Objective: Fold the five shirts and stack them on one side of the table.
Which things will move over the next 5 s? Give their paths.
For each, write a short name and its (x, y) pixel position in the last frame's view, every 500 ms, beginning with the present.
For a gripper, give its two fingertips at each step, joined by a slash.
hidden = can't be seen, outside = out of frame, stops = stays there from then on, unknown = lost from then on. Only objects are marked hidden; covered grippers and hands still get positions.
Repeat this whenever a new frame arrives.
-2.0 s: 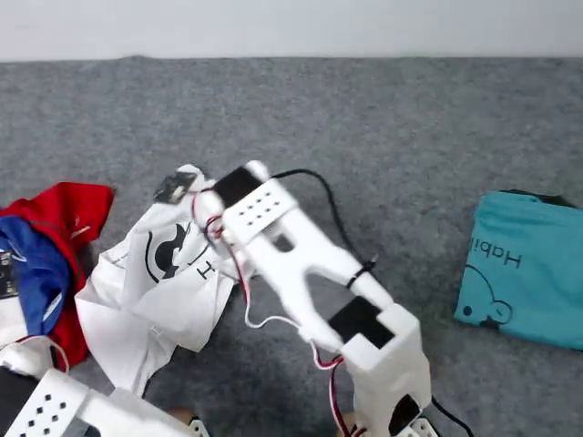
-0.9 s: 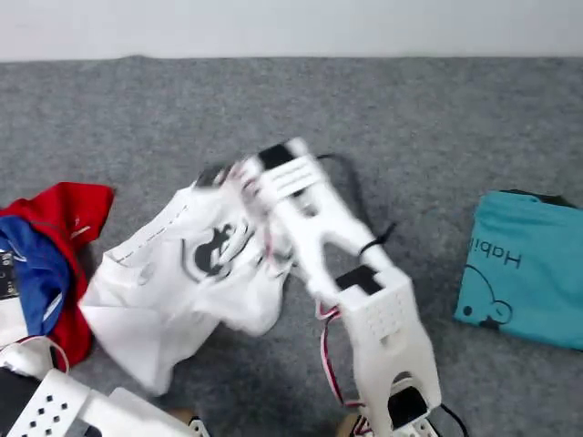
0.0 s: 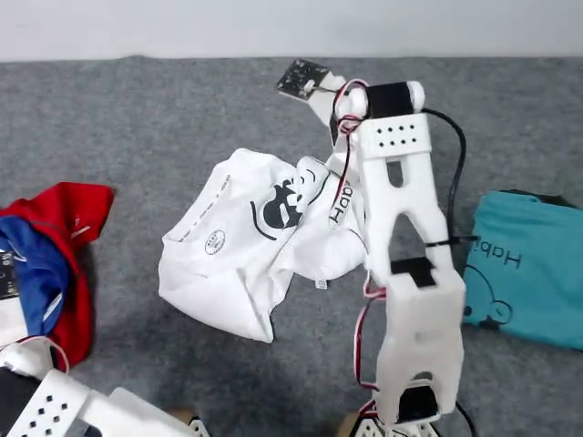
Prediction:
left gripper: (27, 337)/(20, 333) (31, 338)/(24, 334) (34, 338)/(27, 334) (33, 337)/(25, 333) (33, 337)/(25, 333) (33, 337)/(25, 333) (35, 335)/(28, 332) (73, 323)/(64, 318) (160, 299)/(145, 283) (217, 289)/(199, 258) (227, 294)/(214, 261)
right gripper: (346, 187)/(364, 177) (313, 237)/(333, 220) (277, 271)/(297, 251) (273, 274)/(288, 251) (294, 283)/(305, 260) (295, 283)/(304, 268) (307, 265)/(314, 259) (348, 248)/(355, 241) (381, 237)/(387, 230) stops

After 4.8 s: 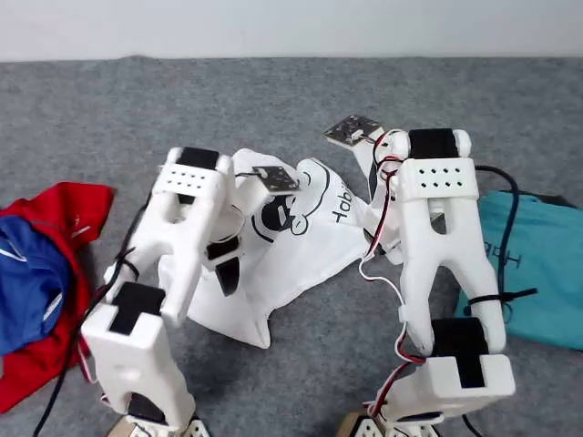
white printed T-shirt: (261, 239) (261, 239) (261, 239) (261, 240) (261, 241) (261, 241) (281, 219) (273, 224) (262, 258) (241, 302) (257, 274)
left gripper: (228, 295)/(213, 259) (226, 294)/(215, 264) (225, 292)/(216, 270) (225, 302)/(217, 277) (225, 315)/(217, 283) (220, 307)/(215, 293) (168, 254)/(162, 246) (102, 137)/(88, 133) (33, 187)/(16, 175) (5, 268)/(3, 255) (55, 157)/(44, 145)
right gripper: (384, 237)/(391, 230) (384, 237)/(391, 230) (384, 237)/(391, 230) (384, 237)/(391, 230) (384, 237)/(391, 230) (384, 237)/(391, 230) (422, 224)/(431, 218) (435, 198)/(450, 191) (510, 211)/(532, 188) (507, 246)/(526, 226) (453, 218)/(467, 203)

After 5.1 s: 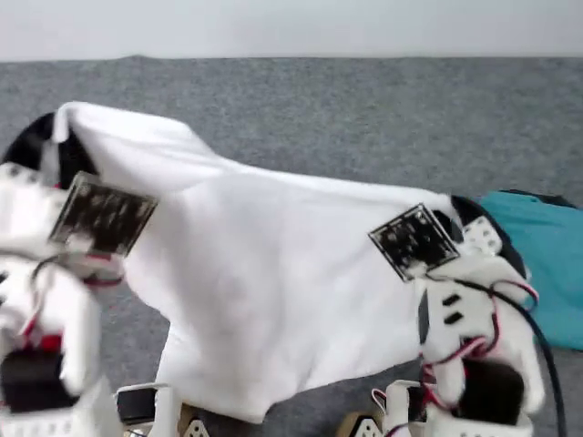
white printed T-shirt: (262, 264) (288, 233) (296, 185) (301, 205) (304, 244) (307, 252) (309, 253) stops
left gripper: (69, 126)/(55, 113) (134, 91)/(123, 80) (164, 20)/(153, 7) (173, 62)/(164, 55) (191, 220)/(183, 213) (204, 276)/(198, 269) (213, 302)/(206, 295) (218, 323)/(210, 315) (223, 332)/(211, 315) (224, 327)/(208, 307) (166, 275)/(151, 255)
right gripper: (439, 209)/(453, 196) (442, 144)/(453, 128) (454, 102)/(464, 88) (450, 124)/(458, 113) (439, 214)/(448, 207) (435, 248)/(443, 242) (441, 257)/(449, 252) (444, 267)/(453, 262) (449, 274)/(463, 267) (449, 273)/(467, 266) (385, 278)/(406, 267)

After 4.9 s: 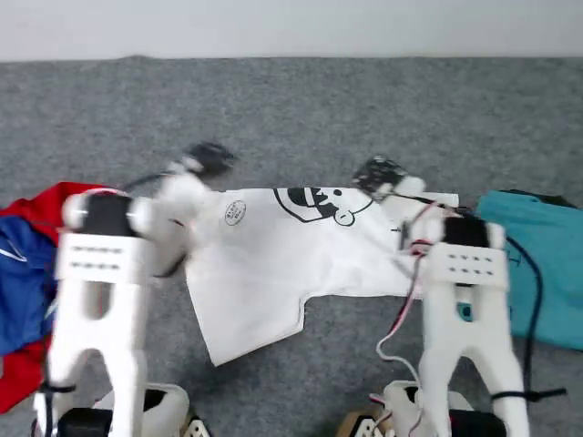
white printed T-shirt: (312, 256) (312, 256) (312, 256) (312, 254) (313, 252) (313, 249) (314, 247) stops
right gripper: (412, 266)/(434, 256) (310, 312)/(330, 297) (241, 342)/(261, 326) (220, 338)/(238, 323) (216, 315)/(229, 304) (212, 292)/(220, 285) (231, 266)/(238, 260) (259, 240)/(265, 234) (259, 229)/(266, 223) (250, 223)/(258, 217) (242, 217)/(251, 211)

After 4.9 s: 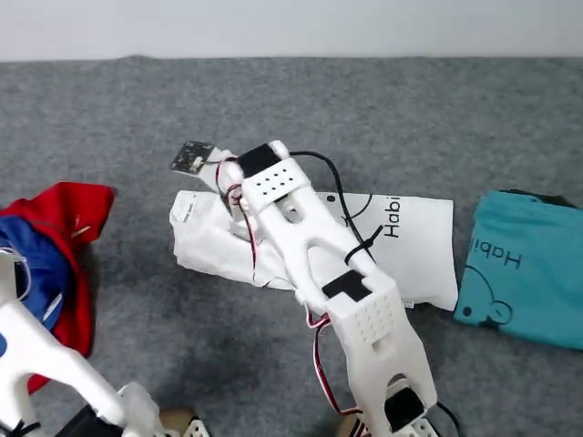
white printed T-shirt: (316, 244) (316, 244) (316, 244) (316, 244) (316, 244) (316, 244) (316, 244) (307, 243) (285, 240) (266, 237) (257, 236)
left gripper: outside outside outside (7, 293)/(0, 284) (22, 298)/(10, 291) (28, 301)/(15, 294) stops
right gripper: (242, 218)/(251, 212) (242, 209)/(256, 200) (253, 206)/(270, 194) (279, 209)/(297, 197) (376, 216)/(400, 210) (420, 230)/(446, 229) (428, 244)/(448, 244) (408, 241)/(417, 240) (345, 226)/(354, 222) (286, 213)/(294, 207) (239, 211)/(246, 205)

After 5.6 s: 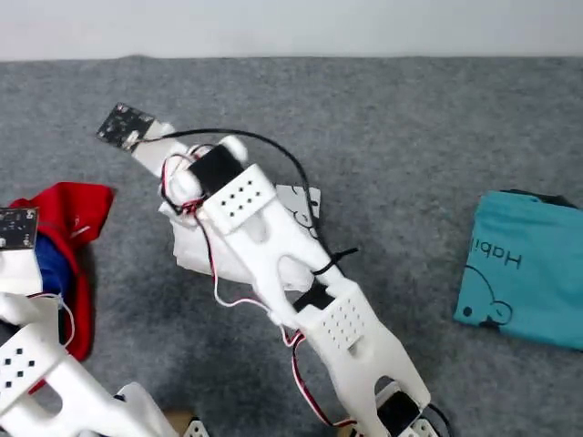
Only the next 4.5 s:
right gripper: (182, 209)/(189, 203) (257, 193)/(271, 184) (188, 237)/(199, 226) (224, 215)/(239, 204) (180, 248)/(189, 241) (178, 243)/(186, 237) (187, 229)/(194, 223) (188, 214)/(196, 207) (183, 203)/(193, 193) (194, 206)/(210, 192)

